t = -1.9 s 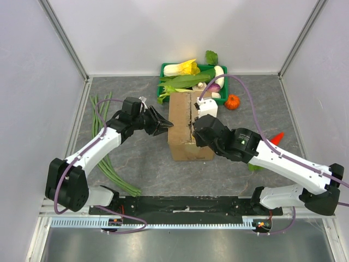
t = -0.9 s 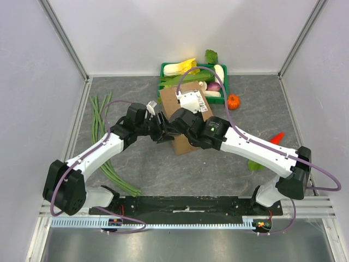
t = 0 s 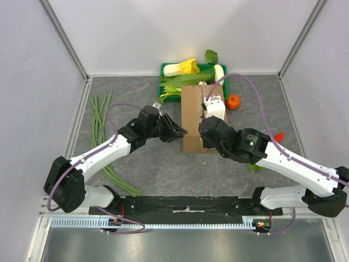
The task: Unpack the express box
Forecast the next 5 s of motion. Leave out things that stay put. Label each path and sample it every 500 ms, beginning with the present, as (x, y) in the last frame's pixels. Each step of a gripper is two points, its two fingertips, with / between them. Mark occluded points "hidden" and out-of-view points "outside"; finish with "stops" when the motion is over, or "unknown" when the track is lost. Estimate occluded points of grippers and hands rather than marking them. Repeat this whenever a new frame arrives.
brown cardboard box: (203, 119) (204, 118) (200, 119) (190, 119) (181, 119) stops
yellow utility knife: hidden hidden hidden hidden (198, 137) (186, 129) (166, 126) (165, 126) (166, 126) (168, 128) (170, 130)
robot's left gripper: (183, 135)/(186, 132) (179, 137)/(188, 129) (173, 127)/(184, 122) (163, 123)/(173, 119) (148, 115)/(158, 110) (142, 121)/(152, 115) (146, 125)/(155, 119) (147, 125)/(156, 119) stops
robot's right gripper: (204, 134)/(204, 133) (226, 126)/(227, 126) (236, 124)/(237, 124) (210, 128)/(211, 128) (197, 132)/(198, 132) (181, 115)/(182, 115) (164, 121)/(164, 121) (164, 123)/(165, 122) (164, 122)/(164, 122) (164, 124)/(165, 123) (168, 126)/(168, 126)

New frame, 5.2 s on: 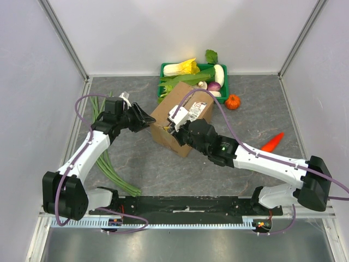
brown cardboard box: (181, 119) (181, 119) (181, 119) (181, 119) (179, 120) (176, 120) (175, 121) (173, 121) (165, 128) (161, 128) (161, 128)
yellow utility knife: (171, 131) (175, 132) (183, 131) hidden hidden hidden hidden hidden hidden hidden hidden
robot's left gripper: (149, 124)/(154, 120) (149, 124)/(153, 120) (149, 124)/(154, 121) (146, 121)/(155, 114) (141, 127)/(147, 123) (147, 134)/(151, 131) (139, 132)/(144, 128) (139, 132)/(144, 129) (130, 122)/(135, 118) (117, 116)/(123, 112) (127, 145)/(128, 144)
robot's right gripper: (170, 128)/(170, 128) (174, 130)/(175, 130) (181, 131)/(181, 131) (201, 108)/(201, 108) (219, 92)/(219, 92) (211, 98)/(211, 98) (222, 98)/(223, 98) (205, 99)/(205, 98) (199, 123)/(199, 123) (210, 115)/(211, 115) (194, 97)/(194, 97)

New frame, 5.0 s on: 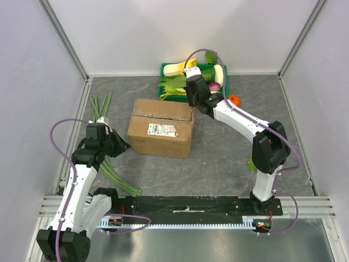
yellow utility knife: hidden hidden hidden (187, 119) (171, 120) (155, 135) (153, 141) (153, 141) (152, 138) (154, 140) (163, 144)
robot's left gripper: (128, 147)/(130, 146) (139, 143)/(140, 142) (135, 123)/(139, 120) (121, 119)/(132, 112) (129, 132)/(140, 128) (130, 135)/(140, 132) (128, 137)/(140, 134) (129, 140)/(138, 137) (130, 139)/(136, 137) stops
robot's right gripper: (193, 97)/(193, 97) (193, 107)/(193, 107) (183, 133)/(183, 133) (185, 123)/(186, 122) (166, 123)/(166, 123) (152, 134)/(152, 134) (150, 141)/(150, 141) (150, 140)/(150, 139) (149, 138)/(149, 137) (151, 140)/(151, 140) (159, 142)/(159, 141)

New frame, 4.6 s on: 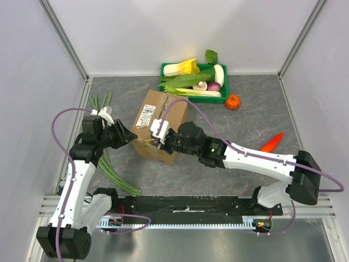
brown cardboard box: (159, 127) (160, 127) (161, 126) (161, 126) (161, 126) (161, 126) (161, 126) (161, 126) (161, 126) (164, 128) (169, 132)
yellow utility knife: (155, 140) (165, 145) (169, 147) hidden (202, 118) (221, 117) (222, 116) (219, 121) (219, 126) stops
robot's left gripper: (131, 139)/(136, 136) (133, 138)/(137, 136) (133, 138)/(137, 136) (132, 136)/(136, 134) (126, 132)/(135, 127) (124, 131)/(134, 125) (127, 131)/(137, 125) (128, 128)/(138, 122) (129, 127)/(139, 121) (142, 134)/(148, 130) (149, 143)/(156, 139)
robot's right gripper: (151, 140)/(152, 140) (160, 141)/(160, 141) (164, 142)/(164, 141) (174, 134)/(174, 133) (201, 112)/(202, 112) (220, 115)/(221, 115) (222, 115)/(222, 115) (218, 117)/(221, 120) (232, 117)/(245, 126) (212, 104)/(231, 106) (173, 118)/(193, 111)

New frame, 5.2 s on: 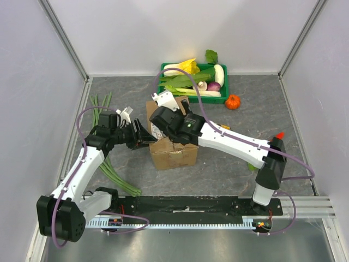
robot's left gripper: (150, 144)/(156, 140) (149, 144)/(156, 140) (147, 141)/(154, 137) (145, 141)/(153, 137) (140, 132)/(150, 128) (141, 123)/(149, 122) (148, 123)/(156, 124) (153, 119)/(162, 119) (155, 119)/(167, 119) (155, 118)/(171, 119) (156, 121)/(172, 124)
robot's right gripper: (170, 124)/(188, 115) (175, 126)/(191, 117) (177, 120)/(189, 113) (194, 113)/(209, 108) (207, 113)/(225, 110) (207, 122)/(223, 119) (206, 119)/(219, 117) (200, 107)/(214, 105) (191, 124)/(207, 120) (189, 123)/(202, 121) (189, 124)/(201, 123)

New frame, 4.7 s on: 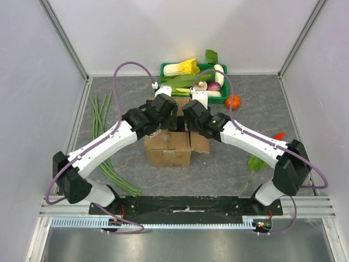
brown cardboard box: (172, 132) (170, 132) (169, 131) (169, 131) (170, 131) (170, 132) (171, 132) (175, 137) (180, 146) stops
robot's left gripper: (157, 120)/(173, 122) (149, 118)/(165, 120) (127, 112)/(145, 110) (117, 125)/(134, 122) (127, 129)/(138, 127) (135, 127)/(149, 123) (147, 126)/(148, 126) (152, 127)/(152, 127) (155, 131)/(155, 131) stops
robot's right gripper: (189, 123)/(201, 122) (189, 125)/(201, 124) (189, 125)/(201, 124) (189, 125)/(201, 124) (189, 125)/(202, 124) (189, 126)/(202, 125) (188, 127)/(203, 124) (182, 115)/(199, 104) (179, 131)/(189, 113) (183, 129)/(192, 112) (195, 108)/(208, 93)

